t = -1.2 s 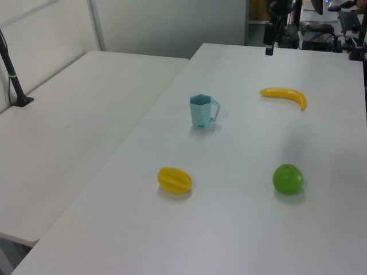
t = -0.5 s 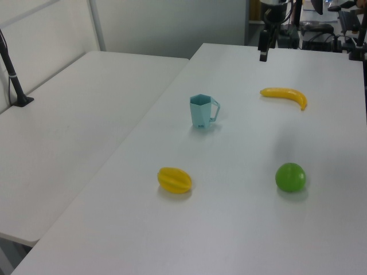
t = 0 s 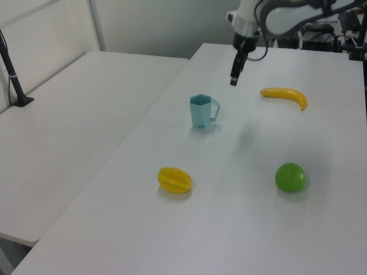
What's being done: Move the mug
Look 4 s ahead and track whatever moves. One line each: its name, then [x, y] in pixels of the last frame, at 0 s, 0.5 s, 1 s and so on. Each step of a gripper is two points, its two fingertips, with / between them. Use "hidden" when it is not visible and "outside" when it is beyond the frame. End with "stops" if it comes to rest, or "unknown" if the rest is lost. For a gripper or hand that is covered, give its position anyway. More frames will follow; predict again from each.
light blue hexagonal mug: [203, 111] [203, 111] [203, 111] [200, 108] [222, 97] [247, 107] [255, 116] [258, 119] [258, 119]
robot gripper: [233, 85]/[237, 77] [218, 111]/[222, 102] [214, 117]/[217, 112] [213, 114]/[215, 111] [236, 103]/[237, 100] [262, 111]/[263, 108] [270, 117]/[271, 112] [272, 114]/[274, 105] [273, 65]/[275, 57]

